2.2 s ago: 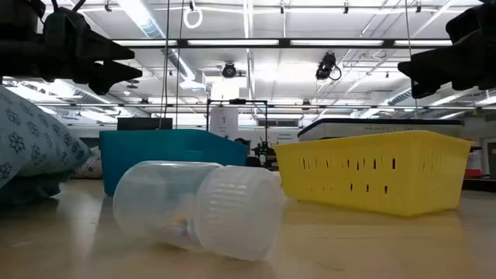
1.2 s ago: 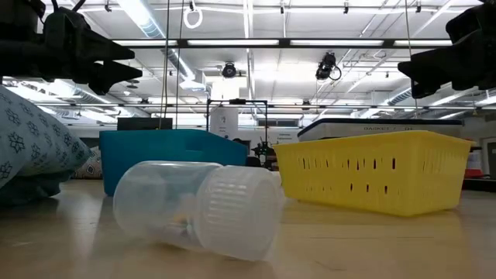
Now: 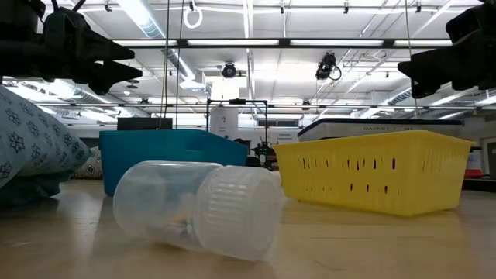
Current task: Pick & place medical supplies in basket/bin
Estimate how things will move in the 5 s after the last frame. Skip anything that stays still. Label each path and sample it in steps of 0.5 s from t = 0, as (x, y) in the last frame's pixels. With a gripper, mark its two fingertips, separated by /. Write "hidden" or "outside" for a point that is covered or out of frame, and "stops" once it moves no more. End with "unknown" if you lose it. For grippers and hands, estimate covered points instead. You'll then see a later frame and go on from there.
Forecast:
robot's left gripper: (143, 74)/(135, 57) (143, 73)/(135, 53) (142, 72)/(136, 49) (144, 76)/(129, 54) (149, 78)/(137, 57) (149, 74)/(131, 51) (147, 71)/(124, 47) stops
robot's right gripper: (410, 62)/(398, 70) (410, 59)/(398, 66) (410, 58)/(398, 65) (389, 76)/(382, 82) (343, 45)/(336, 52) (393, 104)/(377, 112) outside outside outside outside (464, 112)/(450, 115)

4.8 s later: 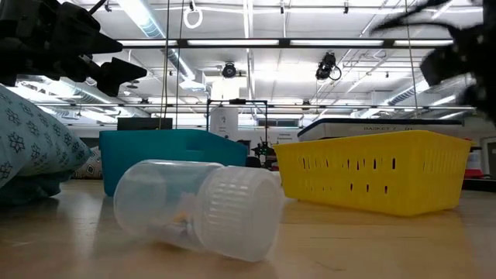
small white container: hidden (415, 49) (395, 92) (379, 134) (380, 169) (381, 176) stops
robot's left gripper: (147, 72)/(123, 48) (147, 72)/(123, 49) (147, 73)/(125, 50) (147, 75)/(126, 54) (148, 81)/(127, 61) stops
robot's right gripper: outside (394, 40)/(385, 51) (366, 85)/(358, 96) (364, 125)/(355, 135) (364, 114)/(347, 141) (418, 54)/(391, 88) outside outside outside outside outside

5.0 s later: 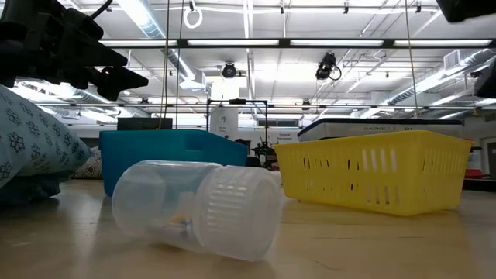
clear plastic bottle with ribbed cap: (198, 209) (198, 209) (198, 209) (198, 209) (198, 209) (198, 209) (198, 209) (198, 209) (203, 210) (208, 210) (216, 210)
white bottle with green label: hidden (432, 54) (342, 126) (336, 149) (330, 166) (330, 167) stops
robot's left gripper: (148, 81)/(127, 62) (148, 81)/(127, 62) (148, 81)/(127, 62) (148, 81)/(127, 62) (148, 81)/(127, 62) (149, 68)/(120, 43) (180, 58)/(142, 33) (222, 41)/outside (205, 80)/outside (221, 164)/(4, 126) (225, 205)/(120, 227)
robot's right gripper: outside (421, 37)/(397, 62) (352, 119)/(348, 120) (353, 137)/(348, 138) (348, 133)/(340, 136) (301, 93)/(301, 98) (285, 48)/(288, 55) outside outside outside outside

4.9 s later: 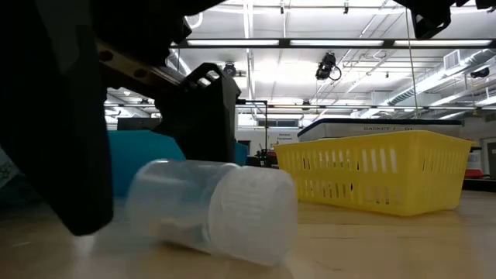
clear plastic bottle with ribbed cap: (212, 211) (234, 208) (328, 119) (379, 84) (365, 80) (359, 73) (352, 85) (353, 90) (351, 93) (351, 98) (349, 111)
robot's left gripper: (226, 199)/(105, 217) (227, 199)/(182, 216) (259, 165)/(237, 175) (328, 126)/(329, 129) (353, 57)/(364, 49) (335, 88)/(343, 87) (333, 97)/(341, 97) (336, 99)/(344, 99) (336, 99)/(345, 100) (293, 50)/(300, 35) (239, 58)/(238, 44)
robot's right gripper: outside outside outside outside (411, 5)/(385, 30) (387, 59)/(362, 78) (375, 69)/(351, 88) (356, 83)/(343, 96) (352, 87)/(344, 94) (354, 94)/(346, 101) (354, 105)/(347, 110)

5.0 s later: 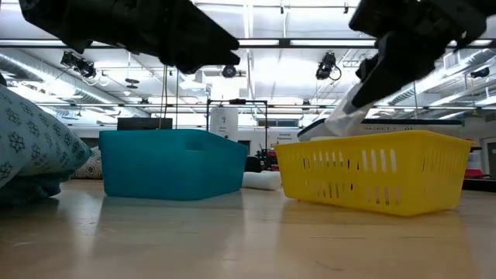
clear plastic bottle with ribbed cap: (349, 111) (352, 128) (353, 155) (352, 162) (351, 170) (351, 174) stops
white labelled basket with dark rim: (381, 152) (381, 152) (381, 152) (381, 152) (381, 152) (379, 148) (376, 140) (375, 135) (384, 147) stops
robot's left gripper: (239, 58)/(238, 44) (238, 60)/(235, 51) (237, 65)/(234, 60) (229, 67)/(225, 63) (209, 57)/(206, 48) (182, 71)/(176, 59) (181, 74)/(175, 62) stops
robot's right gripper: (354, 105)/(347, 110) (359, 128)/(350, 134) (353, 154)/(342, 159) (342, 126)/(329, 133) (325, 124)/(316, 123) (322, 135)/(312, 136) (328, 173)/(314, 171) (336, 178)/(322, 176) (318, 158)/(304, 156) (312, 160)/(298, 158) (267, 131)/(259, 134)

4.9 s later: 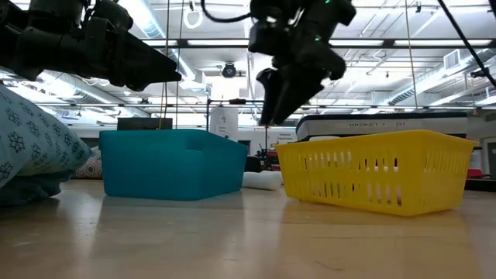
white gauze roll: (260, 180) (260, 180) (260, 180) (258, 181) (258, 181) (256, 152) (249, 128) (222, 122) (205, 119) hidden hidden
robot's right gripper: (276, 124)/(264, 125) (259, 153)/(260, 155) (261, 164)/(264, 166) (261, 175)/(264, 176) (264, 189)/(265, 187) (270, 181)/(270, 181) (250, 119)/(250, 119) (215, 127)/(215, 128) (211, 126)/(211, 130) (246, 129)/(241, 129) (293, 148)/(282, 146)

